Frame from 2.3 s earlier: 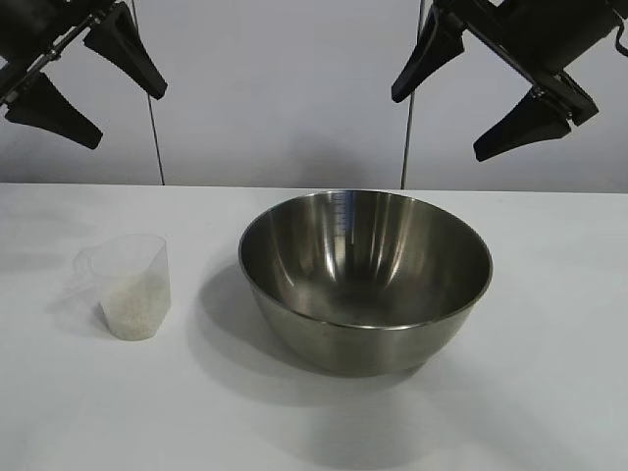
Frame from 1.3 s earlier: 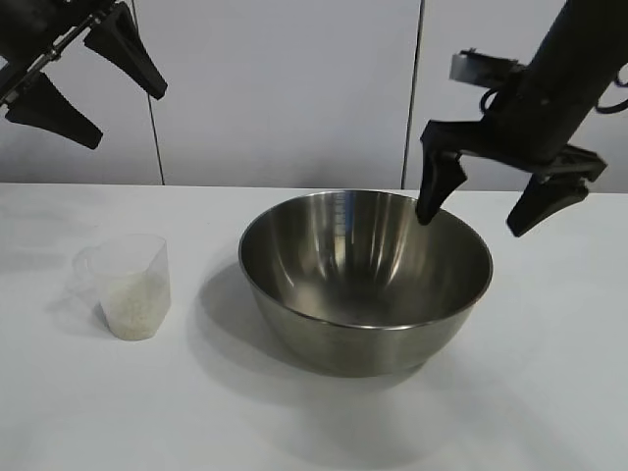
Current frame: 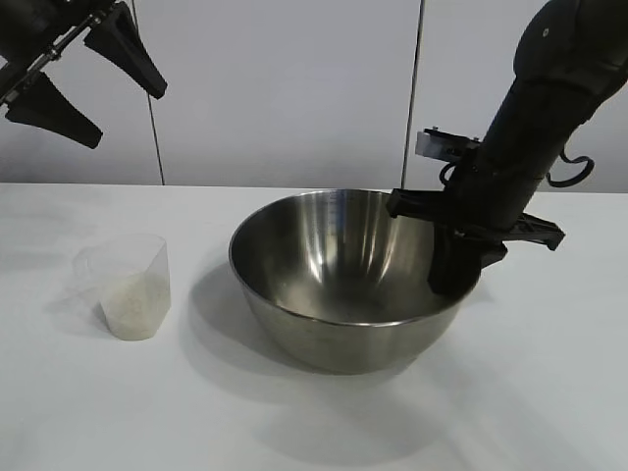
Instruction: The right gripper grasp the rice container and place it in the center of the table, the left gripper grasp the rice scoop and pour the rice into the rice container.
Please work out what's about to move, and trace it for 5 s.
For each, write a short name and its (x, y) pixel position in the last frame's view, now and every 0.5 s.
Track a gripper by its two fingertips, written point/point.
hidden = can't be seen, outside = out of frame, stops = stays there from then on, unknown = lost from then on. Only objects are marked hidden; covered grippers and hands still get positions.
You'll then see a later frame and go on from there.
stainless steel bowl: (355, 279) (352, 240) (316, 272) (296, 296) stops
left gripper: (162, 94)/(97, 144) (162, 94)/(97, 144) (162, 94)/(97, 144) (162, 93)/(97, 144) (162, 93)/(97, 143) (162, 93)/(97, 143) (162, 93)/(97, 143) (162, 93)/(97, 143) (162, 93)/(97, 143) (163, 89)/(99, 140) (167, 79)/(105, 129)
right gripper: (441, 291)/(459, 290) (439, 258)/(459, 258) (408, 282)/(430, 281) (389, 300)/(411, 298) (368, 255)/(428, 259) (398, 189)/(491, 193) (569, 100)/(609, 100) outside outside outside outside

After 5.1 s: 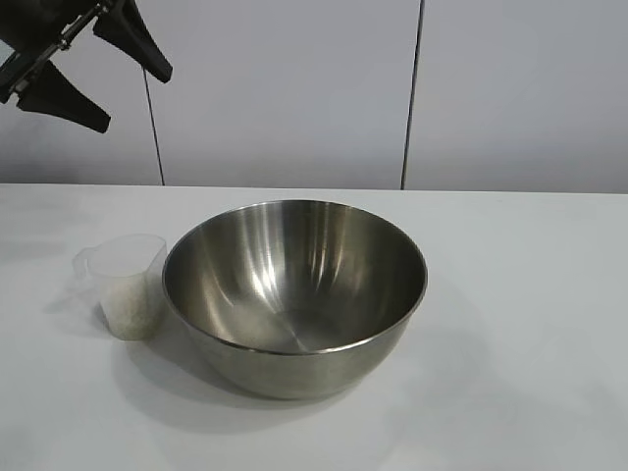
clear plastic rice scoop: (128, 284) (128, 284) (128, 284) (128, 284) (128, 284) (128, 284) (131, 281) (138, 279) (146, 279) (153, 281) (151, 278)
left gripper: (168, 78)/(106, 128) (93, 69)/(62, 94) outside outside (29, 312)/(43, 315) (54, 308)/(67, 312) (78, 284)/(89, 289) (94, 266)/(107, 271) (105, 267)/(121, 271) (114, 265)/(129, 270) (115, 250)/(128, 256)

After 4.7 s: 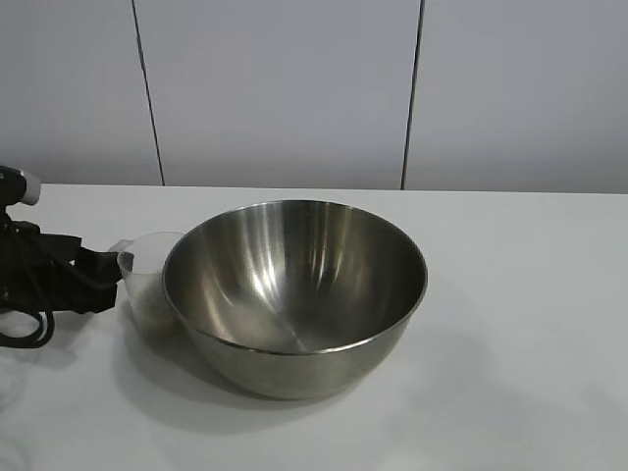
clear plastic rice scoop: (153, 281) (150, 277) (143, 274) (144, 266) (186, 219) (245, 168) (295, 149) (298, 203) (297, 213) (286, 206) (282, 202)
left gripper: (118, 254)/(132, 260) (114, 247)/(126, 254) (107, 243)/(114, 248) (107, 235)/(114, 240) (164, 176)/(168, 185) (244, 109)/(243, 121) (317, 79)/(311, 93) (336, 150)/(328, 160) (344, 174)/(336, 181) (332, 181)/(324, 187) (332, 181)/(323, 186)

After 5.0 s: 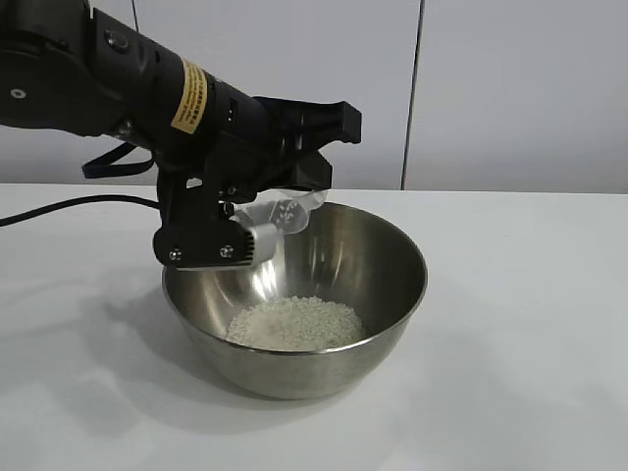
clear plastic rice scoop: (279, 202) (318, 196) (298, 198) (357, 141) (279, 42) (99, 86) (103, 259) (105, 287) (98, 288) (104, 289) (104, 289)
left gripper: (329, 183)/(320, 187) (364, 160)/(355, 167) (347, 174)/(338, 179) (376, 86)/(368, 97) (259, 46)/(255, 55) (50, 53)/(58, 61) (55, 231)/(62, 238) (61, 256)/(68, 262) (52, 267)/(60, 274) (60, 287)/(71, 293) (57, 236)/(66, 242)

